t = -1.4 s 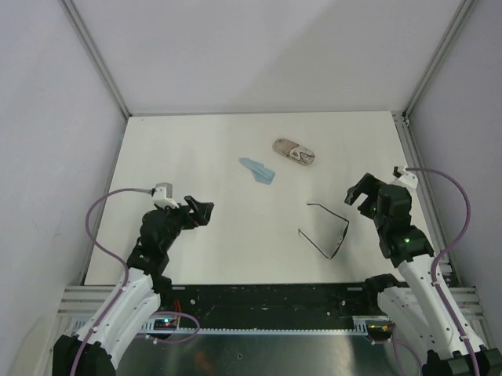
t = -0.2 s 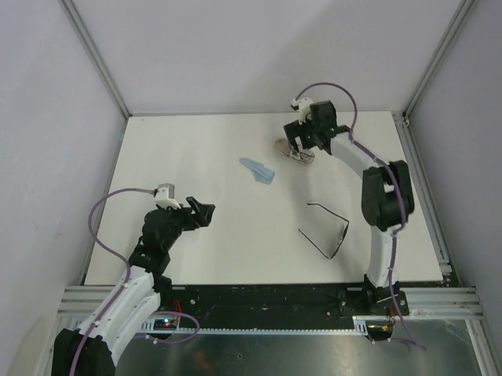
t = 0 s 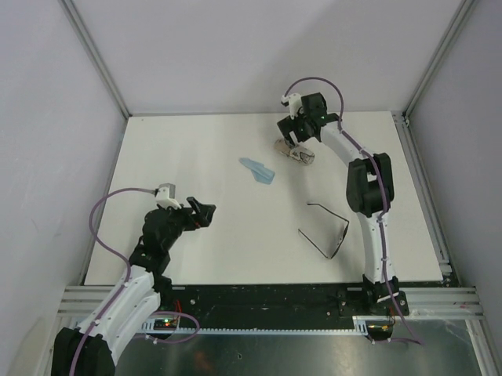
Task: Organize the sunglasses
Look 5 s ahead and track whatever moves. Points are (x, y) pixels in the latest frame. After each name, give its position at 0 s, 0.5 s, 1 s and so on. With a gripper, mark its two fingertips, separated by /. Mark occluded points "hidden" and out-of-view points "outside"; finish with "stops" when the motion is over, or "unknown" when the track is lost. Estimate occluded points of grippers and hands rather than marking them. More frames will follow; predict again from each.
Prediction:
patterned glasses case: (293, 151) (294, 152) (294, 152) (286, 150) (272, 146) (260, 145) (249, 150) (245, 154) (246, 159) (251, 176) (255, 191)
robot's left gripper: (193, 208)/(213, 205) (193, 207)/(213, 204) (193, 206)/(213, 204) (193, 207)/(214, 205) (216, 188)/(230, 185) (238, 159)/(242, 153) (240, 153)/(241, 147) (243, 153)/(243, 149) (242, 155)/(243, 152) (242, 177)/(248, 171) (245, 191)/(253, 186)
robot's right gripper: (288, 143)/(305, 132) (289, 155)/(304, 144) (291, 157)/(301, 148) (287, 156)/(297, 149) (275, 143)/(281, 144) (259, 141)/(257, 146) (250, 149)/(247, 155) (246, 154)/(244, 158) (246, 157)/(249, 159) (252, 176)/(262, 175) (254, 192)/(268, 190)

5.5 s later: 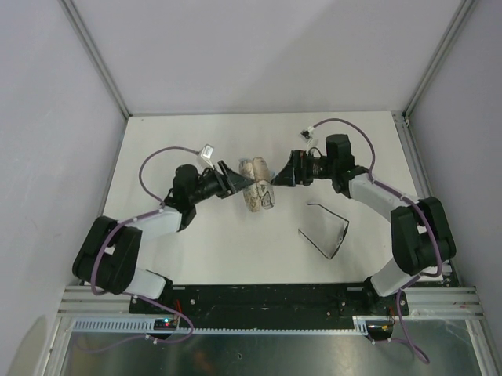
patterned glasses case: (257, 184) (259, 178) (260, 176) (261, 181) (257, 198) (238, 197) (229, 198) stops
light blue cleaning cloth: (258, 170) hidden hidden (258, 170) (258, 170) (258, 170) hidden (258, 170) (257, 170) (267, 185) (272, 206)
robot's left gripper: (246, 183)/(253, 180) (249, 177)/(254, 175) (248, 173)/(251, 172) (223, 175)/(231, 170) (208, 194)/(215, 182) (196, 197)/(207, 185) (192, 200)/(205, 188) (192, 196)/(206, 185) (197, 202)/(211, 190) (203, 201)/(216, 190) (213, 193)/(217, 190)
robot's right gripper: (271, 182)/(282, 181) (270, 183)/(271, 179) (269, 179)/(269, 179) (264, 182)/(264, 182) (246, 200)/(246, 200) (225, 197)/(226, 197) (225, 182)/(232, 182) (256, 168)/(259, 167) (267, 175)/(270, 174) (277, 185)/(277, 185) (281, 213)/(281, 213)

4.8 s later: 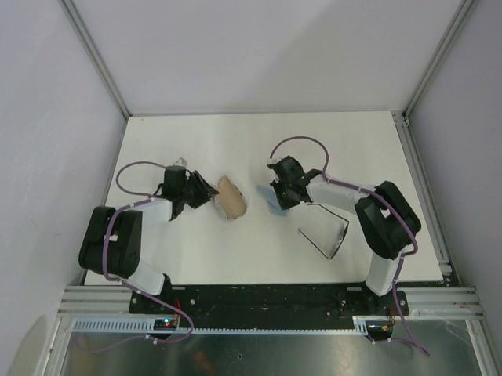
light blue cleaning cloth: (273, 201) (271, 217) (271, 223) (271, 223) (273, 223) (282, 222) (289, 221) (288, 222) stops
robot's left gripper: (210, 197)/(217, 192) (216, 173)/(219, 171) (215, 158)/(221, 154) (243, 161)/(251, 161) (254, 184)/(262, 185) (264, 190)/(271, 193) (270, 200)/(276, 202) (275, 208)/(277, 209) (271, 207)/(271, 207) (266, 201)/(271, 203) (273, 207)/(273, 207)
robot's right gripper: (283, 206)/(283, 206) (280, 231)/(280, 231) (280, 228)/(282, 227) (278, 234)/(281, 233) (284, 234)/(284, 234) (299, 216)/(299, 216) (306, 215)/(306, 215) (302, 220)/(302, 220) (298, 223)/(298, 223) stops

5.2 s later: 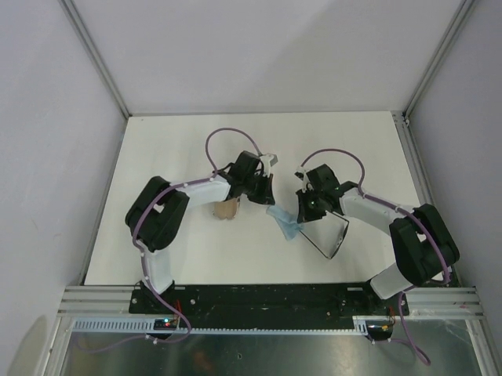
light blue cleaning cloth: (285, 222) (280, 216) (281, 225) (286, 226) (288, 228) (289, 227) (285, 221) (272, 193) (271, 204) (276, 229) (273, 233)
robot's left gripper: (275, 203)/(275, 203) (269, 188)/(269, 188) (262, 202)/(263, 202) (276, 231)/(281, 233) (273, 238)/(280, 243) (283, 238)/(284, 239) (282, 234)/(282, 234) (266, 190)/(266, 190) (260, 205)/(260, 205) (266, 245)/(266, 245) (258, 246)/(269, 250)
robot's right gripper: (298, 221)/(298, 221) (285, 221)/(285, 221) (289, 218)/(289, 218) (302, 227)/(302, 227) (301, 225)/(301, 225) (301, 224)/(301, 224) (298, 219)/(298, 219) (284, 184)/(284, 184) (284, 199)/(284, 199) (284, 227)/(291, 226) (291, 224)/(300, 222)

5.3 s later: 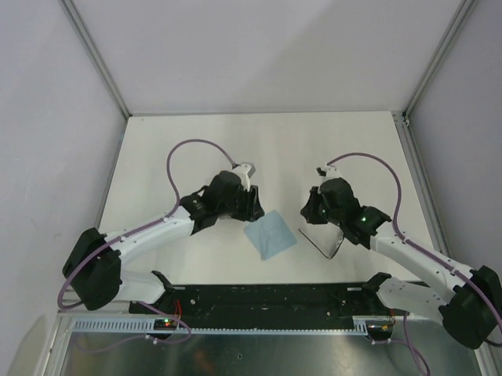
light blue cleaning cloth: (270, 234) (270, 234) (270, 234) (270, 234) (270, 234) (269, 234) (269, 234) (269, 234) (277, 233) (284, 233) (286, 233)
thin black sunglasses: (326, 230) (327, 231) (336, 227) (347, 222) stops
robot's left gripper: (253, 210)/(263, 212) (266, 194)/(274, 197) (272, 200)/(279, 203) (274, 203)/(281, 206) (271, 204)/(278, 207) (269, 202)/(275, 204) (269, 202)/(274, 204) (272, 204)/(277, 206) (272, 203)/(277, 205) (275, 202)/(279, 204) (283, 205)/(287, 207)
robot's right gripper: (301, 212)/(301, 212) (294, 252)/(294, 252) (315, 240)/(315, 240) (302, 238)/(302, 238) (292, 242)/(292, 242) (302, 224)/(302, 224) (290, 230)/(290, 230) (288, 239)/(288, 239) (301, 234)/(301, 234) (310, 235)/(310, 235) (315, 231)/(316, 231)

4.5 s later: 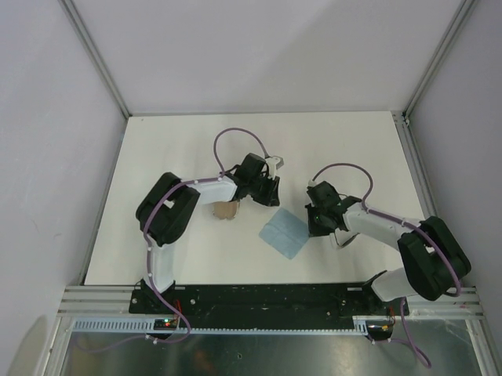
robot's left gripper: (275, 202)/(279, 204) (284, 205)/(287, 207) (283, 205)/(286, 206) (279, 202)/(282, 203) (278, 201)/(281, 203) (279, 203)/(282, 205) (284, 208)/(286, 210) stops
robot's right gripper: (310, 235)/(310, 235) (315, 231)/(317, 231) (315, 232)/(321, 232) (309, 227)/(314, 227) (307, 229)/(309, 229) (310, 229)/(311, 229) (310, 229)/(311, 229) (311, 229)/(311, 229) (311, 227)/(314, 227) (312, 229)/(315, 229) (316, 226)/(316, 226)

